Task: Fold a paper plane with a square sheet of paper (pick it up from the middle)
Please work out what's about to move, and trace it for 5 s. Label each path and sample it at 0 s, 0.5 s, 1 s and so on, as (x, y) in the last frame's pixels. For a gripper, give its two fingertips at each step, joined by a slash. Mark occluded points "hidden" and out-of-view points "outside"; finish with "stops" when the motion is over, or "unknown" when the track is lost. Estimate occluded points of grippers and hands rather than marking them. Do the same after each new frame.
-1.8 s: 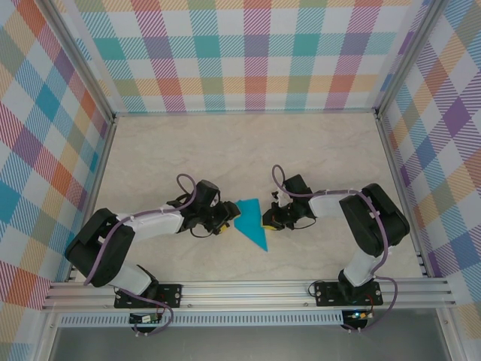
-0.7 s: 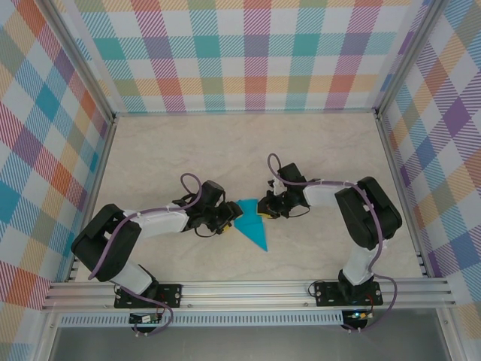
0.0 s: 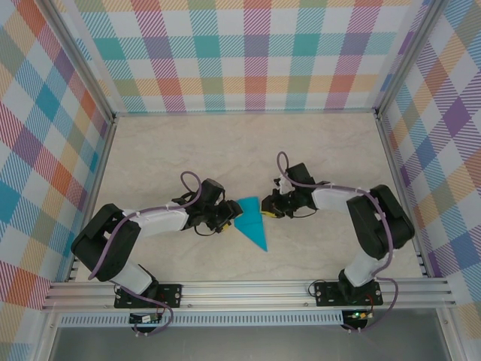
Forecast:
robot's left gripper: (230, 223)/(240, 214) (230, 223)/(240, 214) (230, 222)/(240, 213) (232, 223)/(242, 213) (236, 226)/(246, 216) (236, 228)/(246, 218) (237, 229)/(245, 220) (246, 221)/(253, 213) (246, 225)/(255, 216) (240, 227)/(249, 217) (234, 199)/(246, 193)
robot's right gripper: (260, 211)/(262, 212) (256, 221)/(259, 223) (260, 229)/(263, 230) stops

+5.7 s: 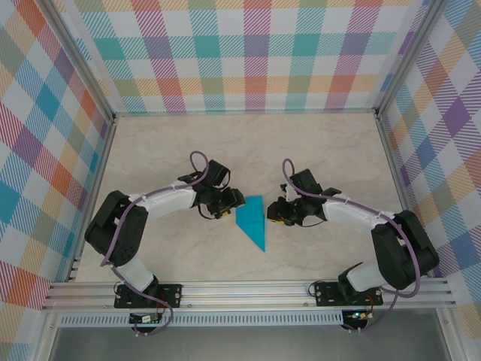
folded blue paper: (252, 218) (252, 218) (251, 218) (249, 216) (247, 211) (245, 208) (245, 207) (244, 207) (243, 208) (243, 213) (243, 220)
robot's left gripper: (230, 211)/(242, 204) (229, 213)/(240, 205) (228, 214)/(239, 205) (227, 215)/(237, 205) (229, 209)/(237, 197) (232, 203)/(238, 193) (229, 204)/(236, 192) (233, 202)/(237, 195) (234, 199)/(234, 199) (234, 206)/(234, 206) (232, 214)/(232, 214)
robot's right gripper: (267, 218)/(272, 220) (257, 220)/(265, 223) (254, 220)/(256, 220) (257, 215)/(257, 216) (254, 211)/(254, 211) (252, 209)/(252, 209) (252, 207)/(252, 207) (252, 207)/(252, 207) (252, 208)/(252, 209) (261, 206)/(268, 210) (249, 227)/(256, 227)

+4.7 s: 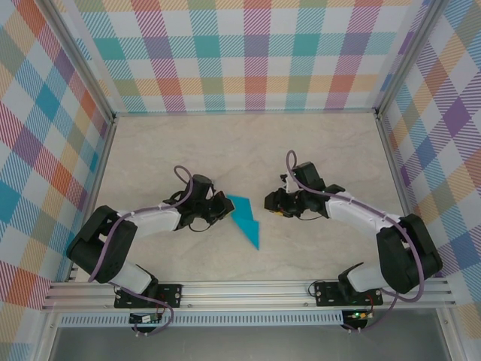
robot's left gripper: (234, 209)/(234, 209) (232, 215)/(232, 215) (231, 215)/(231, 215) (232, 215)/(232, 215) (231, 215)/(231, 215) (229, 216)/(233, 213) stops
robot's right gripper: (263, 207)/(269, 210) (246, 234)/(256, 232) (239, 243)/(250, 230) (242, 238)/(250, 228) (244, 237)/(251, 229) (248, 233)/(248, 232) (247, 233)/(248, 232) (247, 236)/(250, 233) (250, 236)/(251, 235) (248, 238)/(252, 234) (245, 236)/(248, 233)

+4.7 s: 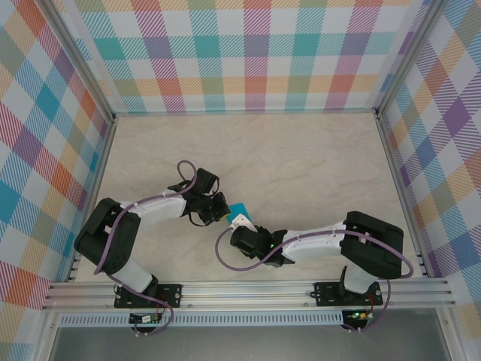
folded blue paper: (244, 223) (244, 223) (242, 223) (240, 224) (240, 224) (241, 221) (243, 217) (246, 214) (249, 213) stops
robot's left gripper: (228, 214)/(228, 214) (228, 214)/(228, 214) (215, 214)/(229, 203) (215, 215)/(229, 203) (213, 218)/(227, 207) (214, 218)/(226, 207) (215, 218)/(226, 208) (223, 214)/(232, 206) (239, 214)/(247, 208) (245, 209)/(253, 202) (245, 210)/(254, 204)
robot's right gripper: (245, 237)/(250, 233) (246, 235)/(247, 234) (248, 233)/(248, 233) (245, 235)/(245, 235) (245, 234)/(245, 234) (246, 232)/(246, 232) (247, 227)/(247, 227) (251, 224)/(251, 224) stops

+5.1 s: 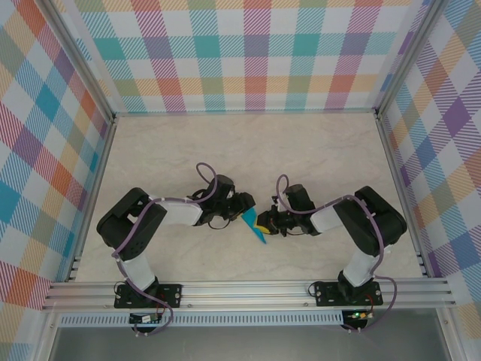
robot's right gripper: (254, 225)/(255, 226) (257, 226)/(261, 230) (259, 231)/(261, 233) (258, 233)/(262, 234) (261, 236)/(265, 236) (260, 236)/(265, 236) (264, 229)/(267, 230) (255, 230)/(255, 231) (255, 219)/(262, 222) (254, 223)/(260, 226) (251, 226)/(254, 228)

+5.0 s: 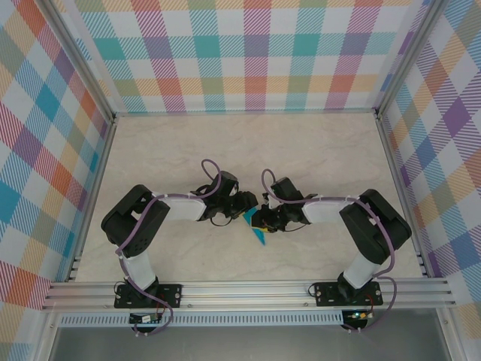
robot's right gripper: (251, 226)/(254, 227) (251, 229)/(251, 229) (253, 229)/(253, 229) (253, 229)/(253, 229) (253, 229)/(253, 229) (254, 228)/(256, 229) (256, 230)/(257, 230) (259, 232)/(263, 234) (260, 234)/(263, 235) (258, 224)/(259, 225) (252, 230)/(253, 231)

